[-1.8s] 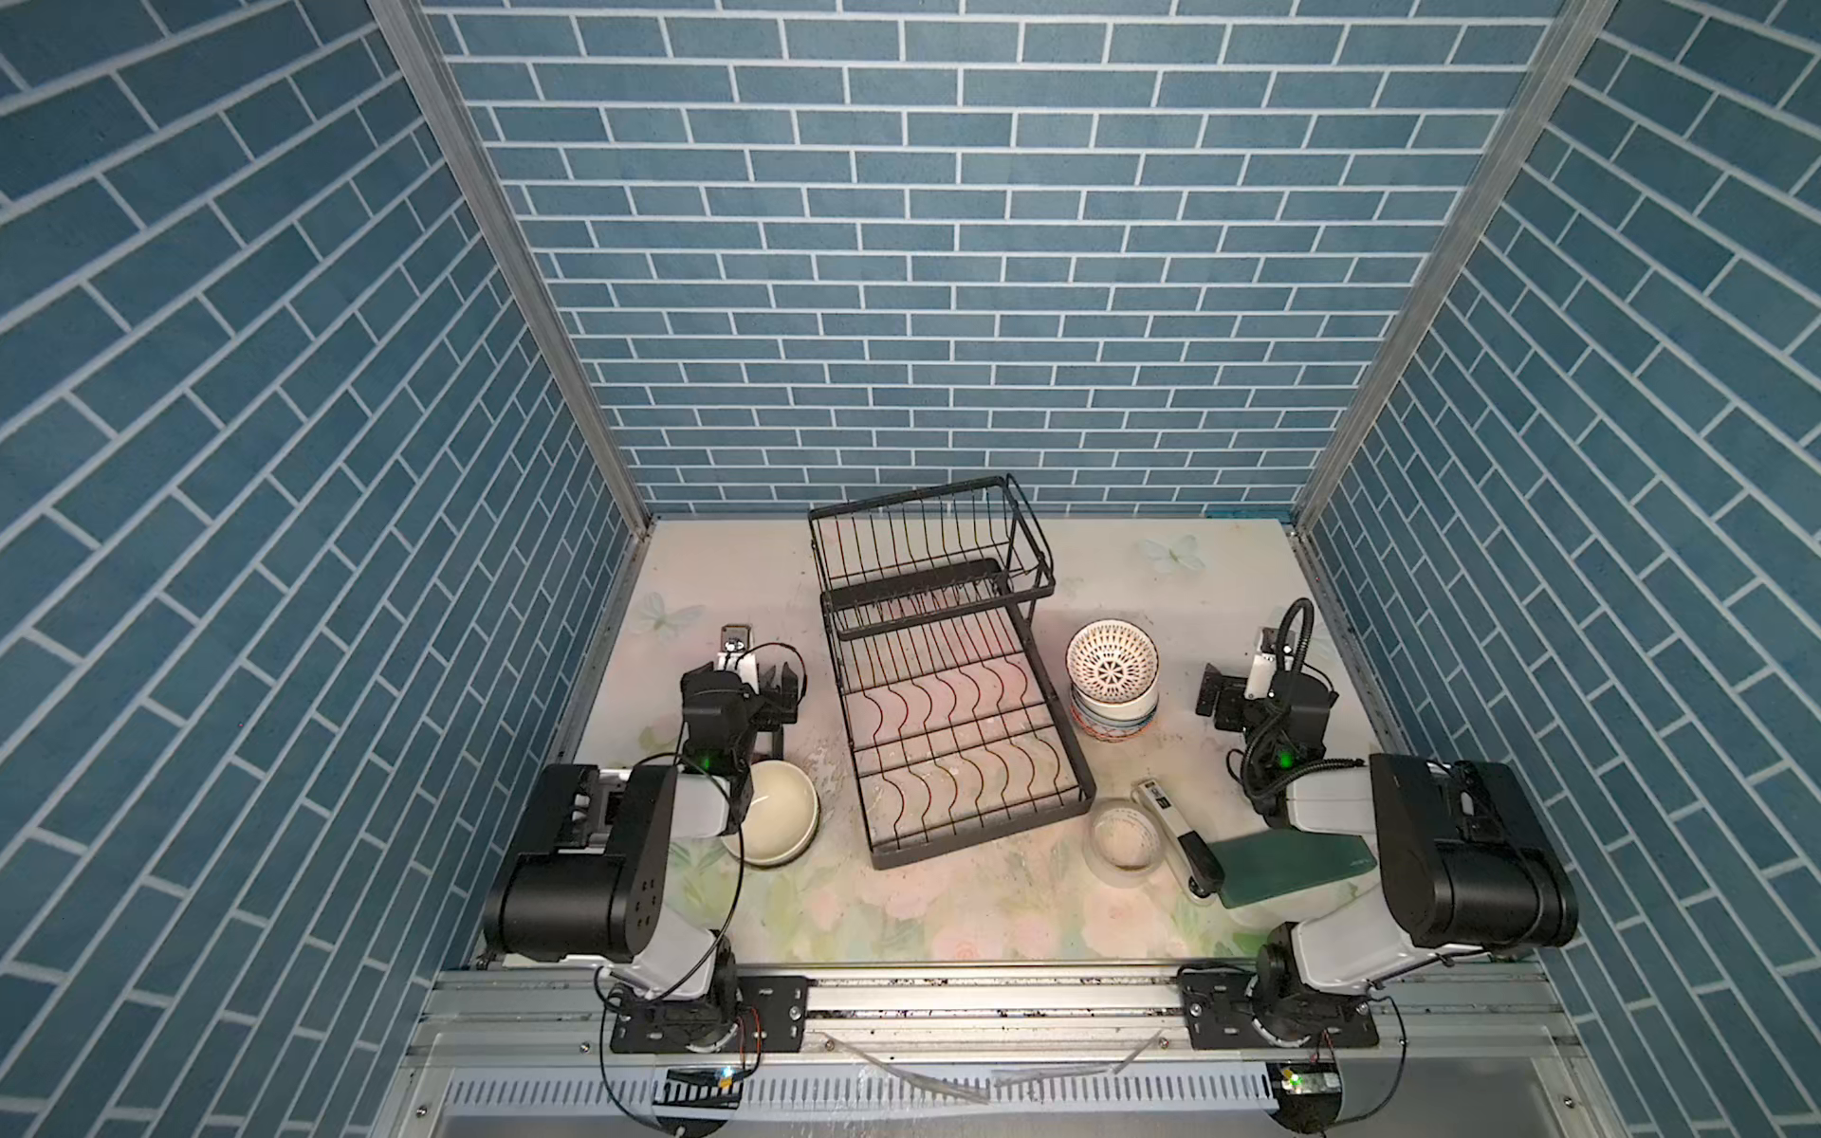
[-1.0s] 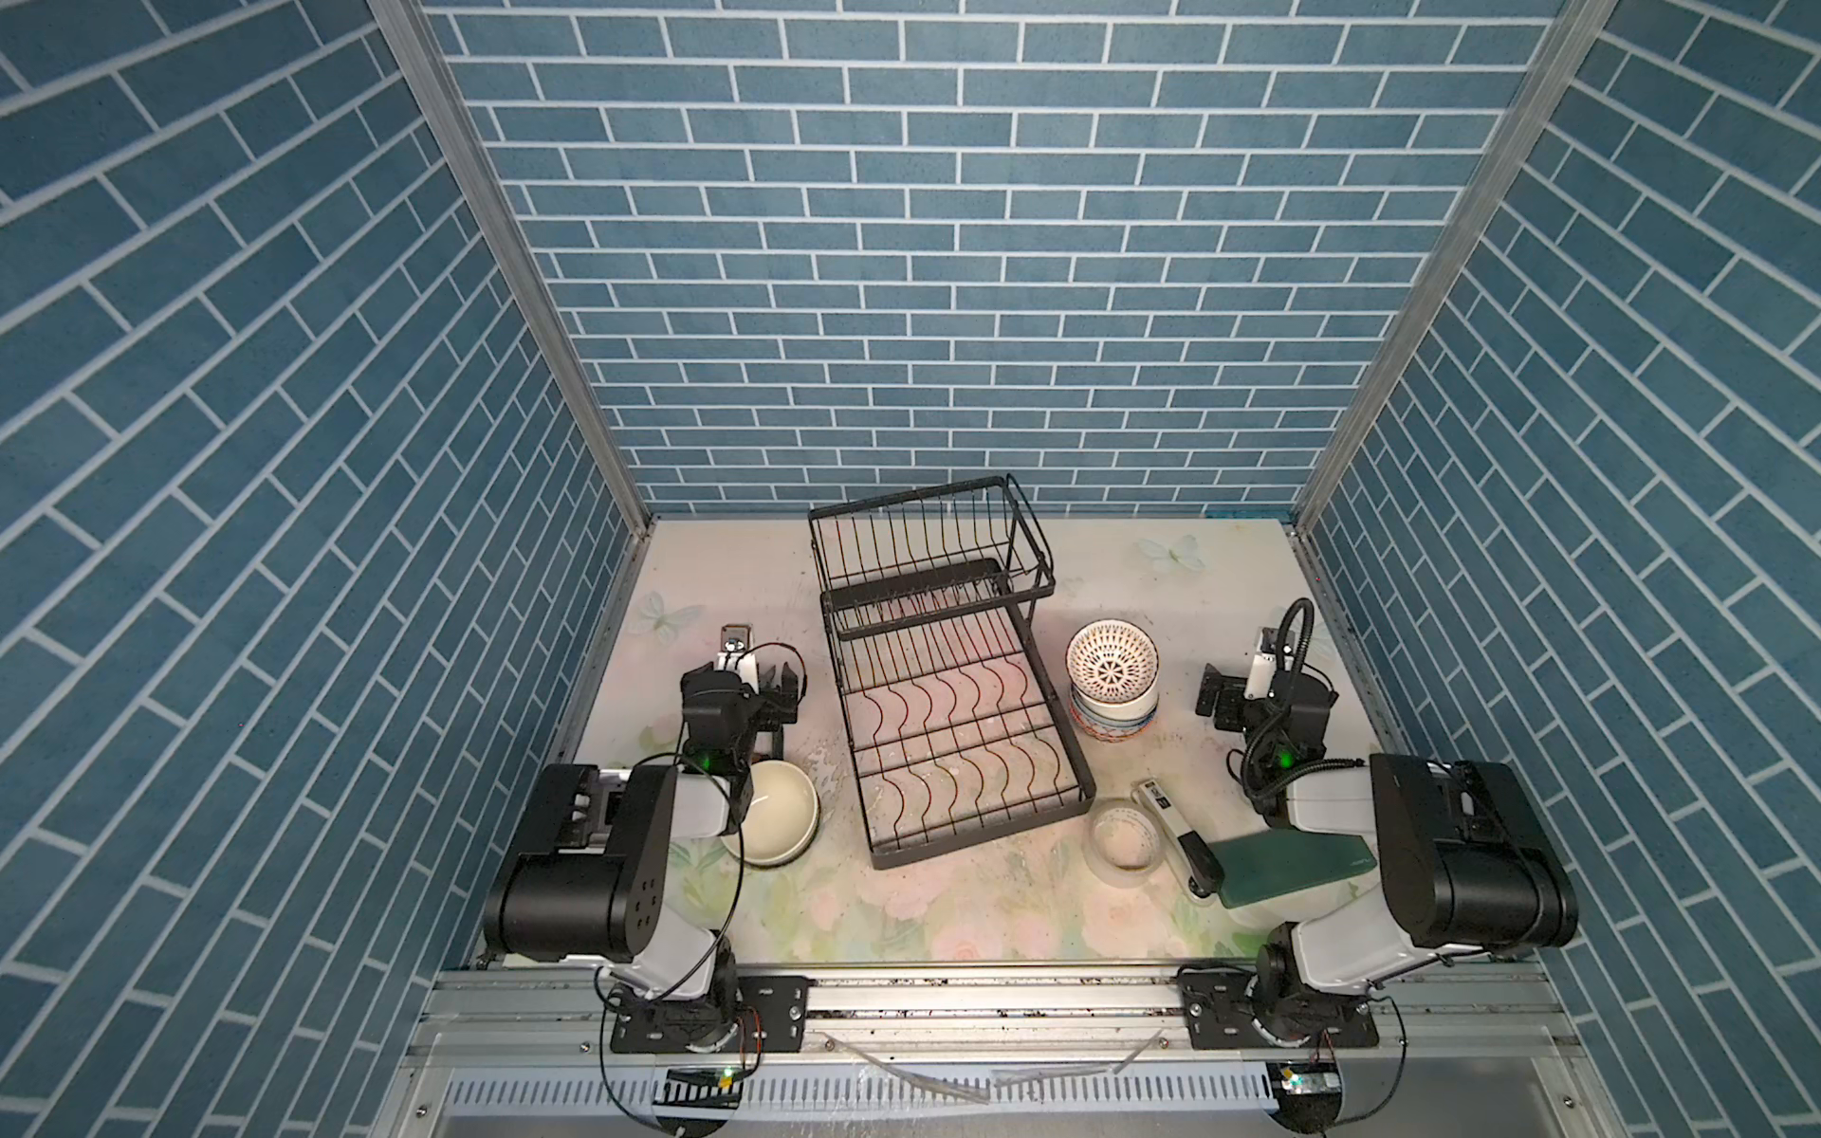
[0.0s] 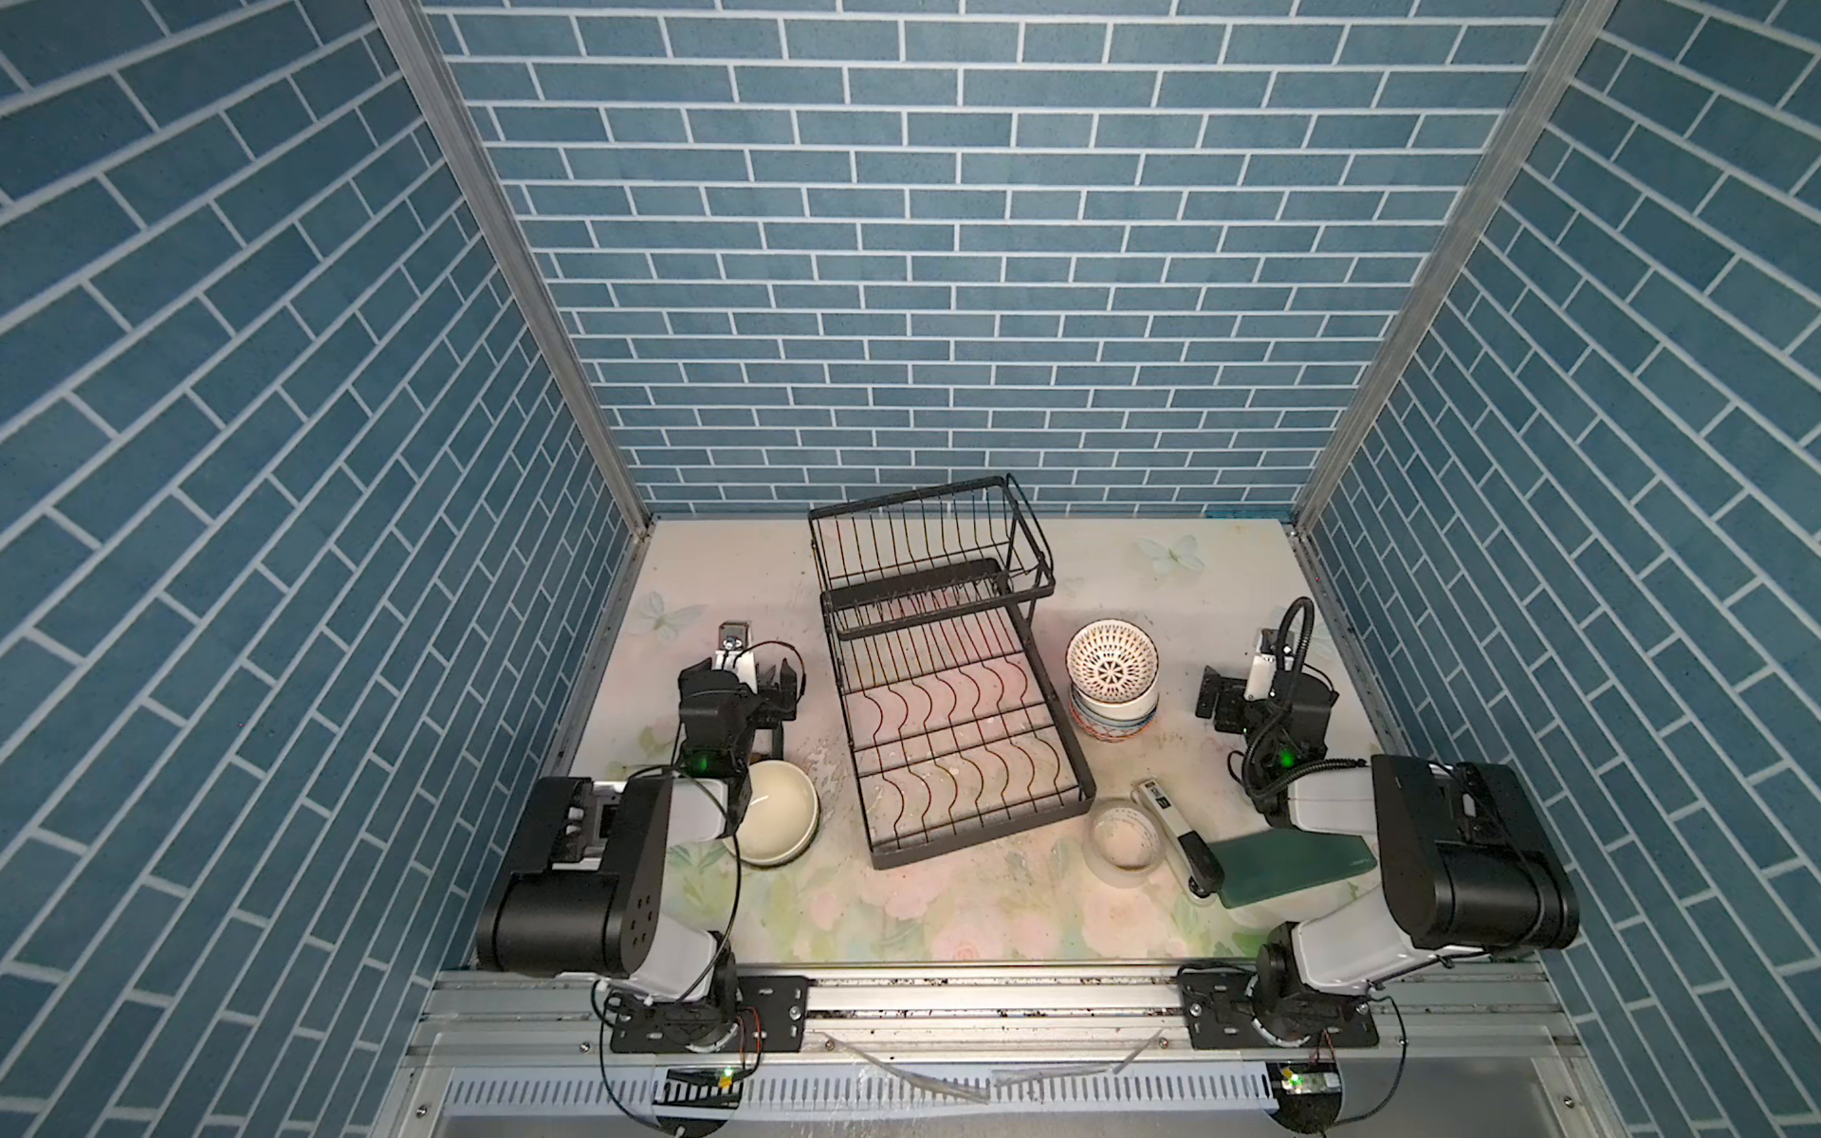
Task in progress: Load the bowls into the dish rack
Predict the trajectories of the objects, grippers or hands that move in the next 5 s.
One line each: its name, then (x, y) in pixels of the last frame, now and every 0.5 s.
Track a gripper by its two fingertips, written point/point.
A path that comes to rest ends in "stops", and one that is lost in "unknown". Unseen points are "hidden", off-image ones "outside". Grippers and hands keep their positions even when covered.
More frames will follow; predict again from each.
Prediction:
cream bowl: (765, 814) (765, 814) (765, 814) (765, 814) (765, 814) (765, 814) (768, 811) (771, 808) (774, 805) (779, 789) (785, 781)
robot's left gripper: (712, 660)/(782, 662) (685, 644)/(760, 638) (686, 657)/(760, 639) (696, 678)/(768, 647) (689, 758)/(764, 720) (699, 801)/(763, 770) (707, 819)/(759, 796) (719, 817)/(748, 804) (724, 809)/(742, 801) (733, 802)/(739, 799) (741, 802)/(747, 799)
robot's right gripper: (1209, 671)/(1277, 680) (1232, 645)/(1305, 659) (1239, 631)/(1307, 658) (1213, 659)/(1280, 687) (1182, 657)/(1248, 680) stops

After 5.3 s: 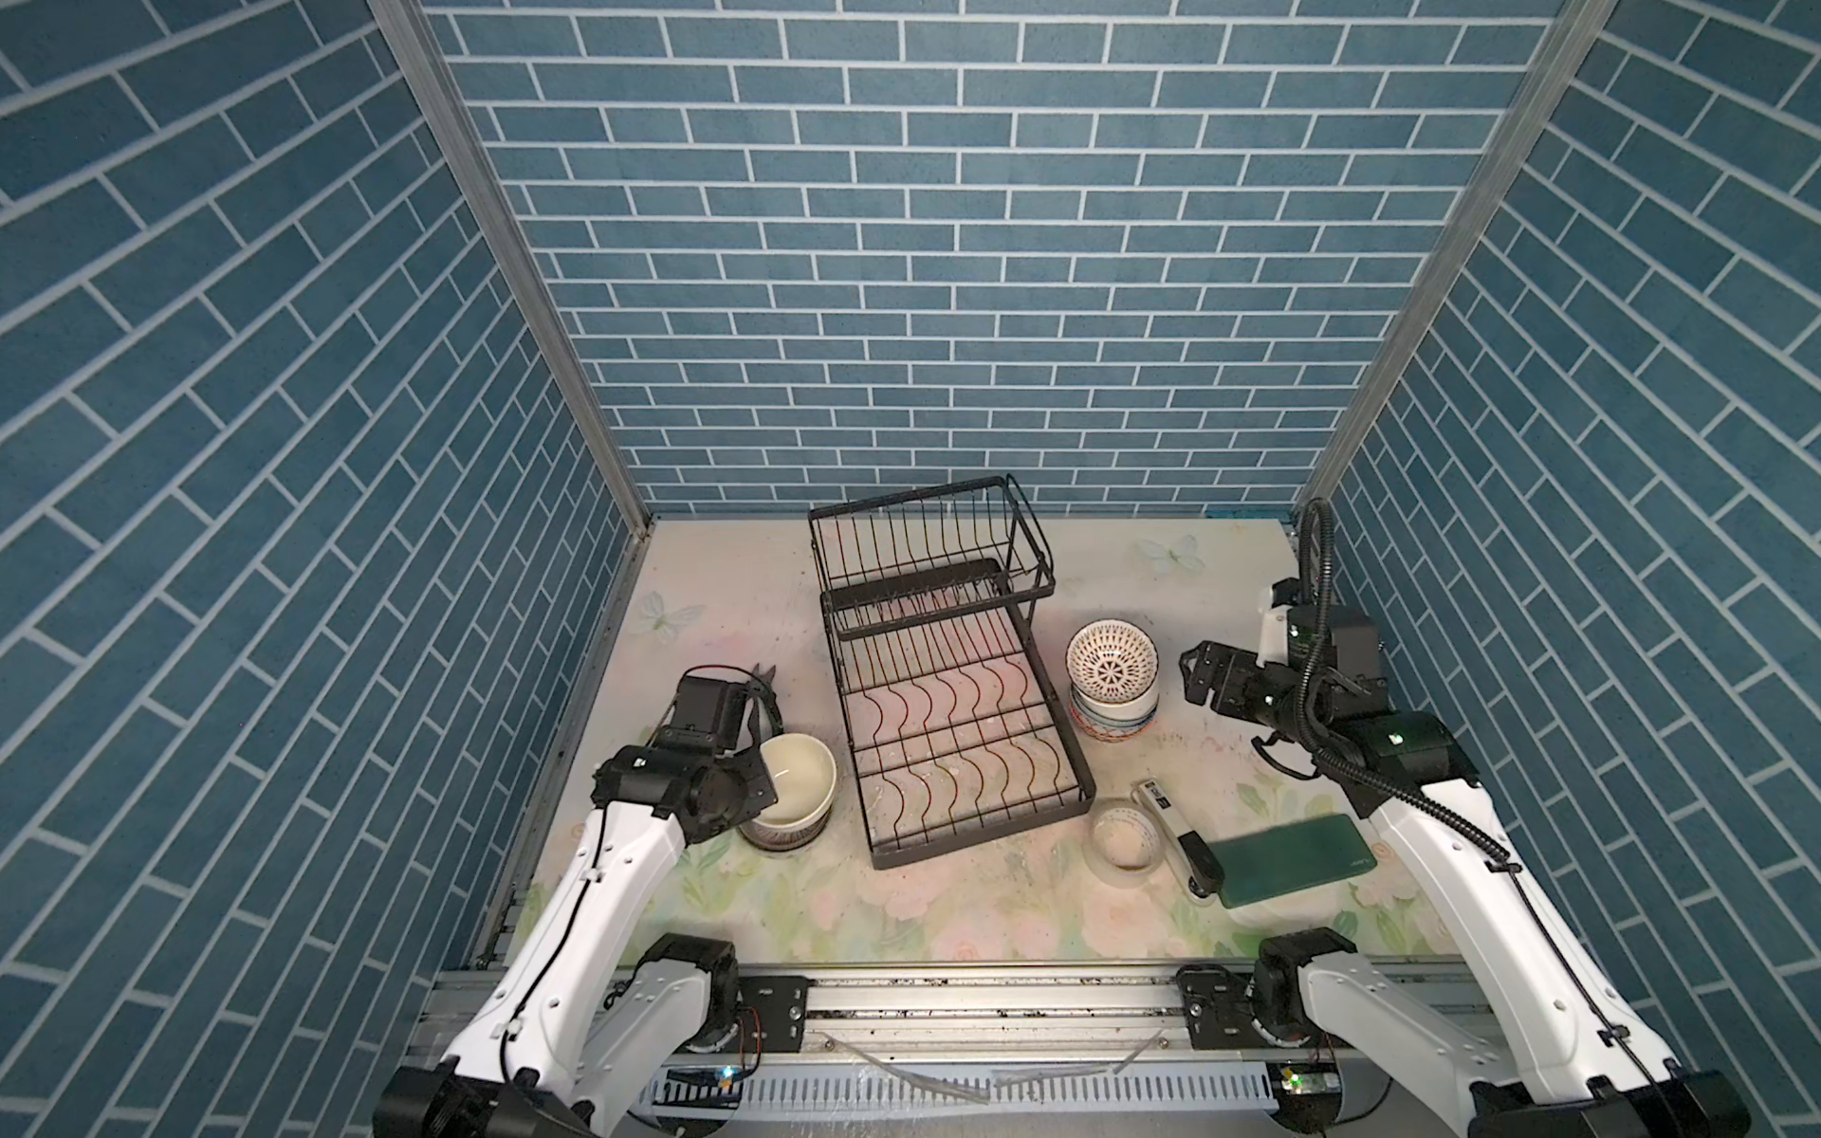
cream bowl: (788, 780) (802, 770) (817, 761) (864, 740) (913, 719) (928, 716) (933, 714) (930, 737) stops
robot's left gripper: (744, 800)/(749, 798) (747, 795)/(753, 793) (767, 780)/(773, 778) (833, 738)/(837, 736) (882, 731)/(886, 729) (899, 725)/(902, 723) (902, 729)/(905, 727) (897, 749)/(901, 747) (889, 750)/(894, 749) stops
robot's right gripper: (1182, 659)/(1250, 677) (1182, 661)/(1249, 678) (1164, 664)/(1231, 677) (1090, 668)/(1147, 671) (1008, 688)/(1050, 682) (967, 716)/(1009, 714) (955, 711)/(996, 710) (949, 728)/(998, 722) (952, 740)/(985, 728) (967, 727)/(971, 725) (973, 724)/(978, 722)

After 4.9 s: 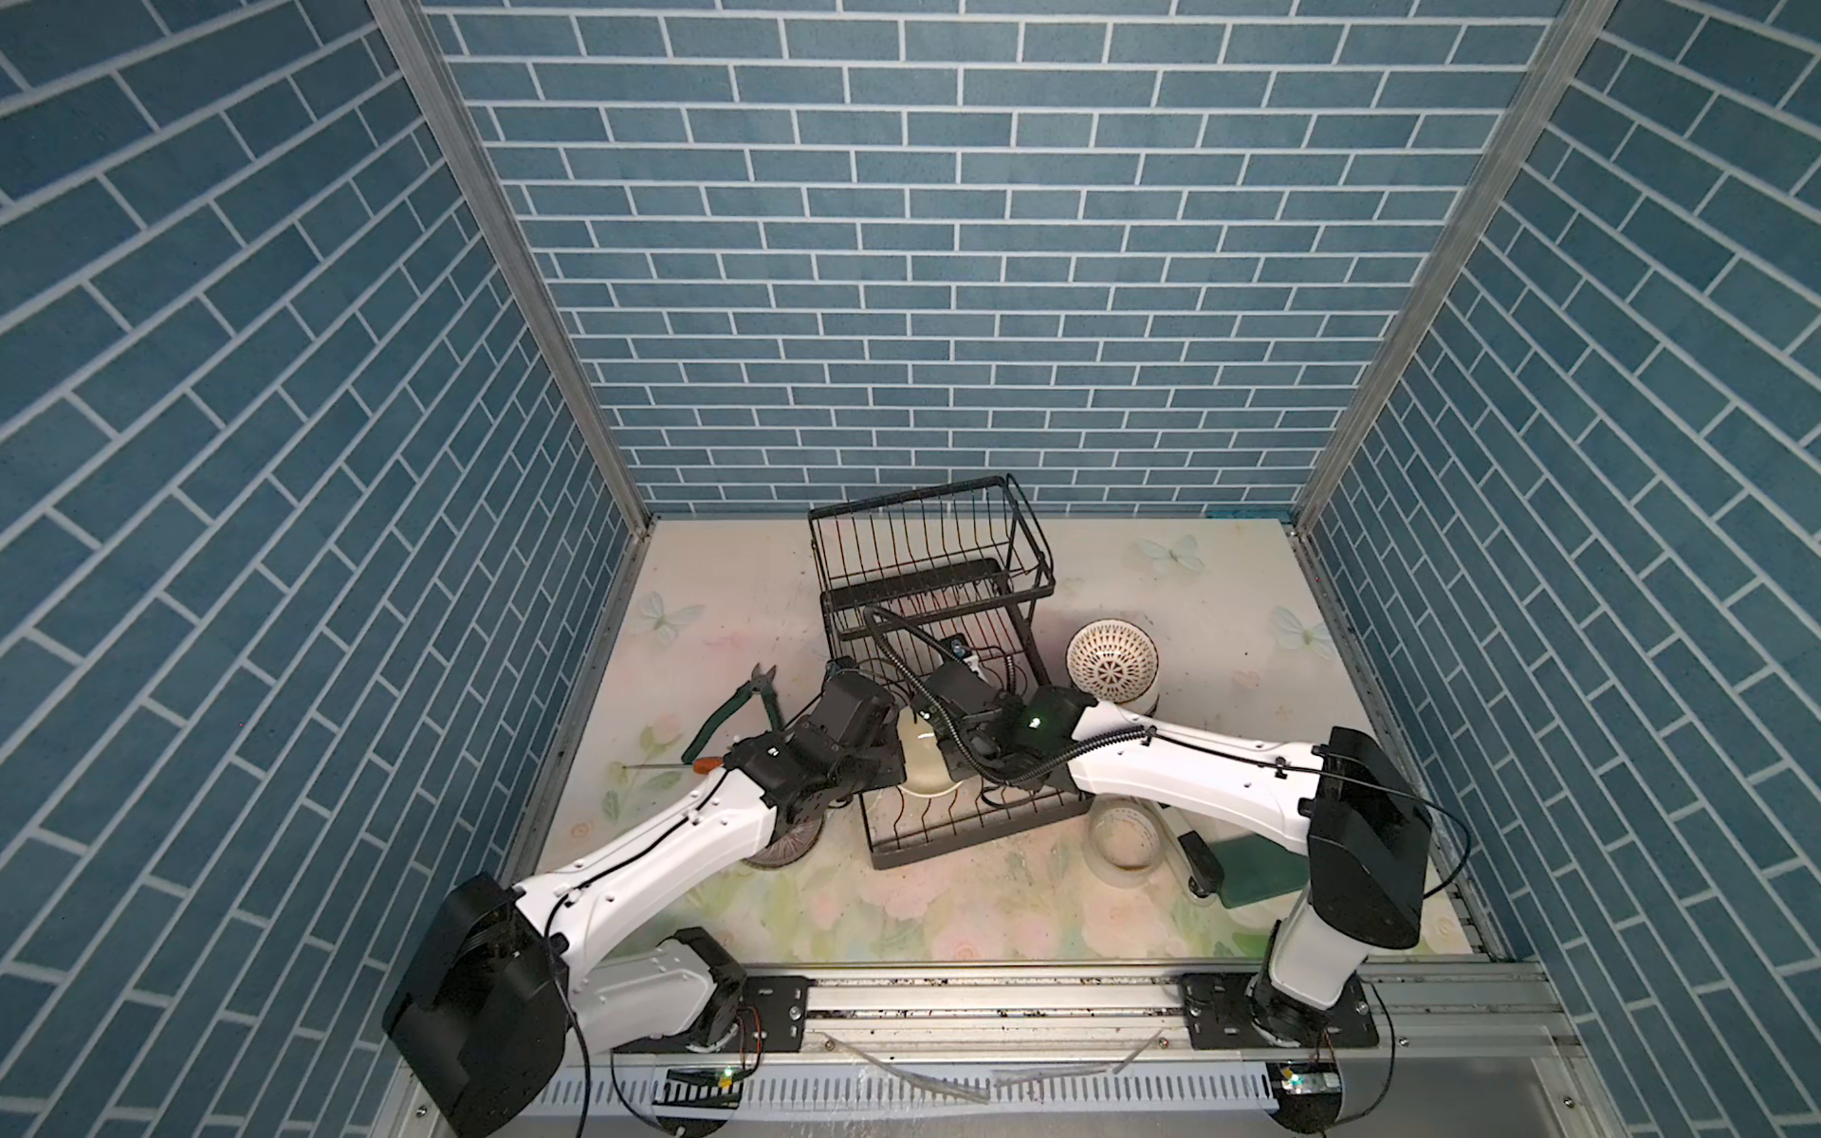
cream bowl: (928, 748) (956, 740) hidden hidden (987, 689) (984, 679) (983, 668) stops
robot's left gripper: (885, 752)/(891, 750) (854, 738)/(909, 725) (814, 733)/(885, 714) (789, 731)/(858, 706) stops
robot's right gripper: (968, 725)/(972, 724) (998, 710)/(1002, 708) (1019, 682)/(1023, 680) (1016, 679)/(1019, 677) (1006, 667)/(1009, 664) (992, 653)/(994, 651) (985, 634)/(987, 631) stops

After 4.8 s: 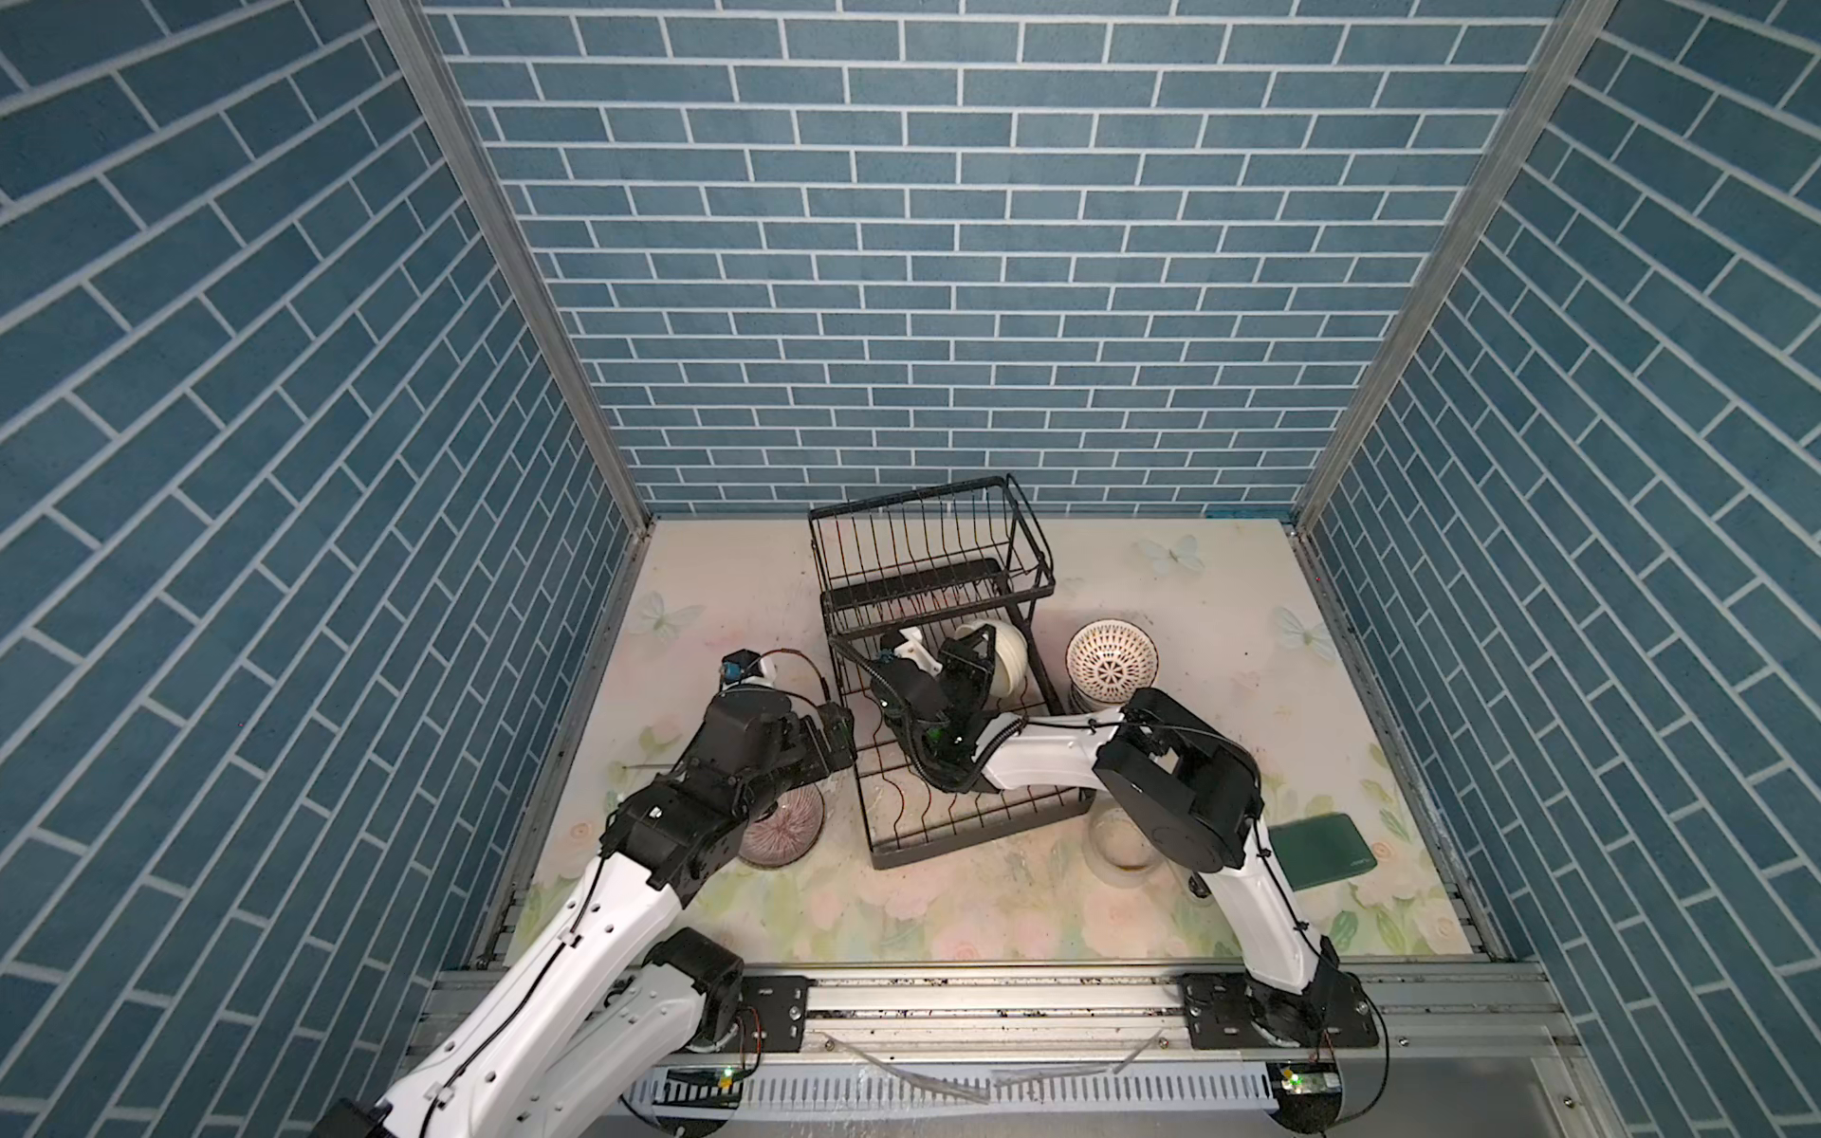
robot's left gripper: (780, 740)/(849, 716) (779, 741)/(849, 717) (779, 742)/(848, 718) (773, 747)/(843, 722) (768, 751)/(839, 726) (769, 751)/(839, 726) (767, 750)/(838, 725) (765, 750)/(835, 724) (744, 769)/(813, 735) (722, 806)/(794, 766) (709, 823)/(779, 788)
robot's right gripper: (990, 630)/(990, 627) (991, 639)/(991, 636) (988, 640)/(988, 637) (983, 640)/(983, 637) (977, 650)/(977, 640) (973, 680)/(979, 639) (973, 693)/(988, 638) (957, 702)/(986, 645) (934, 728)/(977, 671) (925, 764)/(975, 708) (928, 762)/(981, 709)

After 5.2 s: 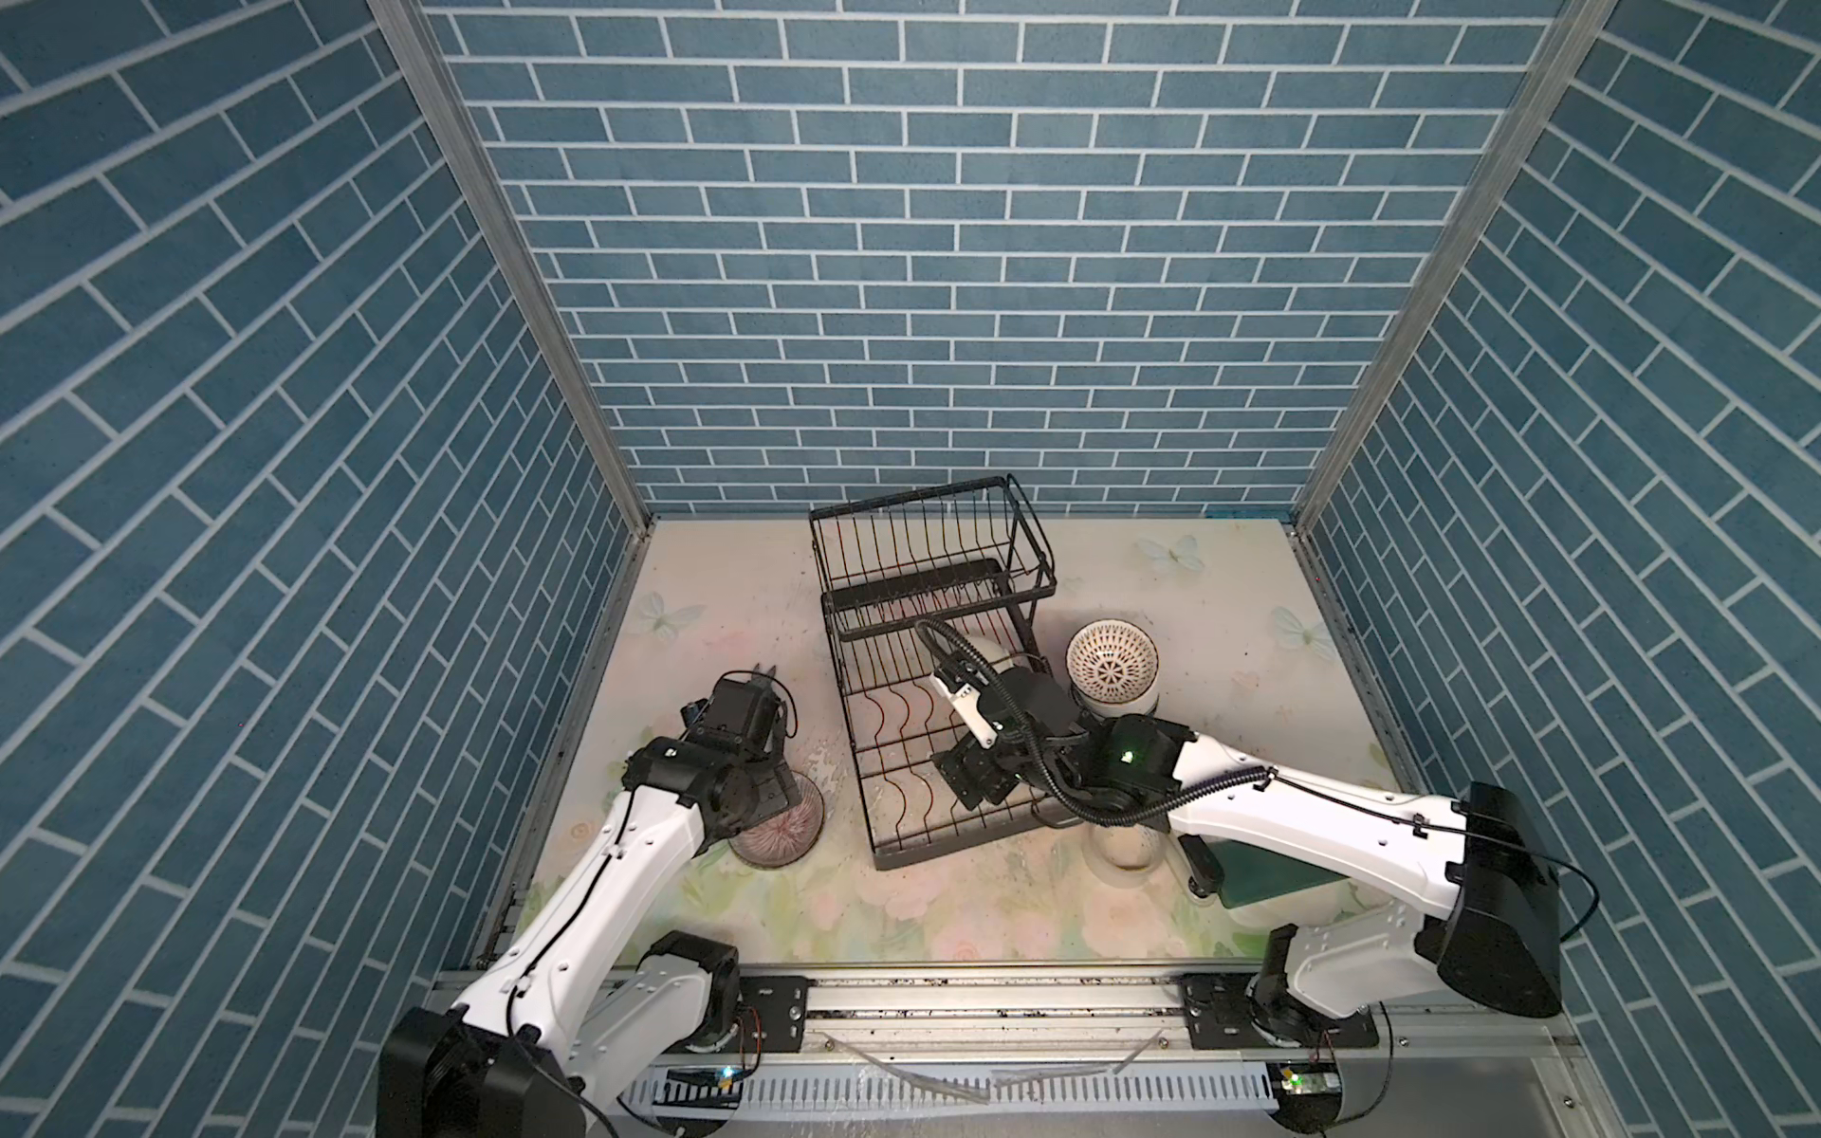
pink patterned bowl: (777, 819) (777, 819) (777, 819) (789, 810) (795, 803) (800, 791) (802, 788) (805, 785) (808, 780) (816, 773) (824, 767)
robot's left gripper: (711, 825)/(778, 792) (719, 834)/(772, 808) (727, 827)/(764, 809) (738, 817)/(758, 808) (747, 816)/(756, 812) (755, 806)/(759, 804) (755, 803)/(758, 801) (760, 800)/(764, 798) (761, 792)/(764, 791) (768, 783)/(772, 782) (778, 774)/(781, 773)
robot's right gripper: (935, 756)/(989, 704) (936, 749)/(989, 699) (935, 752)/(987, 704) (935, 755)/(987, 708) (934, 758)/(986, 712) (933, 762)/(985, 717) (931, 770)/(981, 726) (907, 744)/(960, 702) (899, 730)/(952, 692) (888, 711)/(937, 680) (861, 719)/(901, 692)

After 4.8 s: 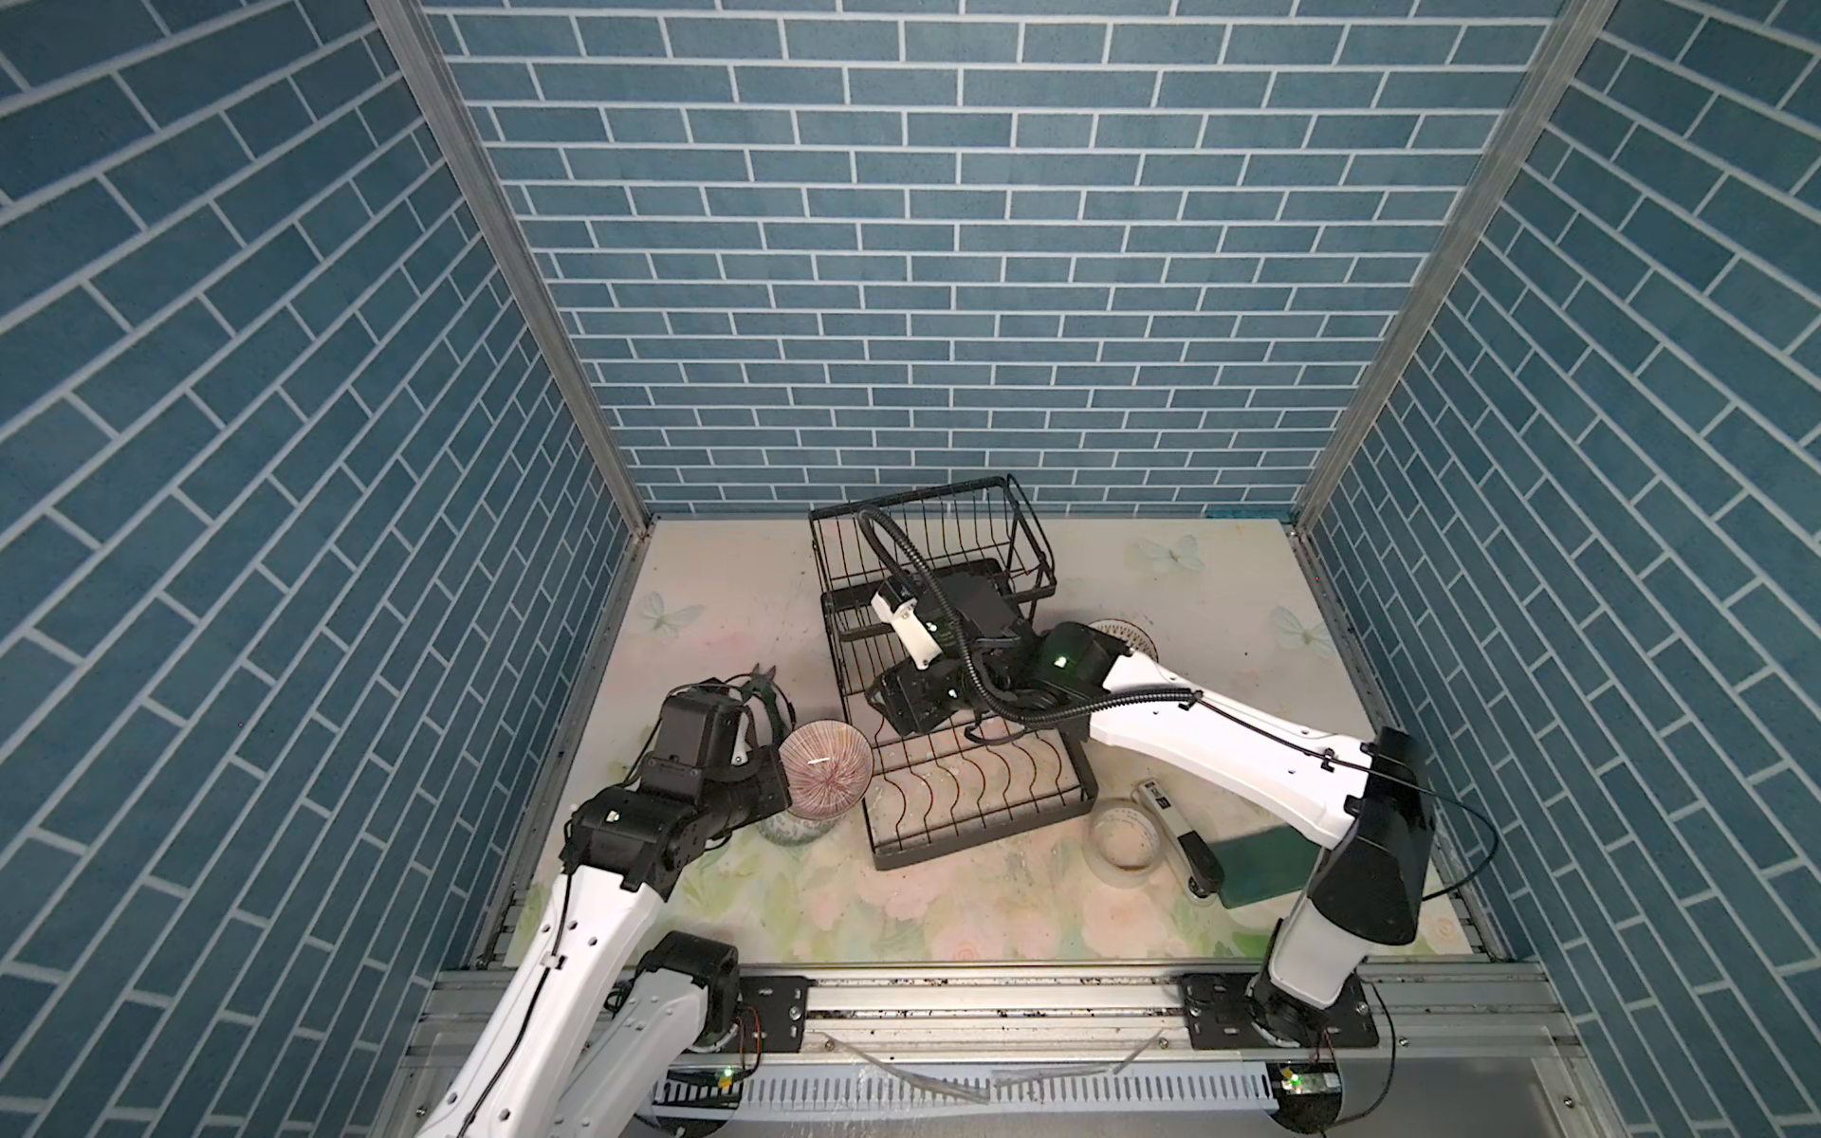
pink patterned bowl: (822, 768) (827, 764) (828, 766) (828, 770) (827, 770) (826, 767) (830, 765) (844, 761) (883, 754) (919, 754) hidden
robot's left gripper: (776, 777)/(780, 776) (783, 770)/(786, 769) (785, 772)/(788, 770) (786, 780)/(789, 779) (786, 778)/(789, 777) (785, 774)/(788, 772) (777, 772)/(800, 764) (757, 774)/(812, 753) stops
robot's right gripper: (867, 700)/(909, 673) (857, 740)/(890, 716) (858, 741)/(878, 727) (863, 740)/(864, 740) (861, 739)/(863, 737) (861, 731)/(863, 730) (858, 733)/(860, 732) (871, 725)/(873, 723) (912, 718)/(914, 717) (982, 718)/(984, 717) (1026, 716)/(1027, 714)

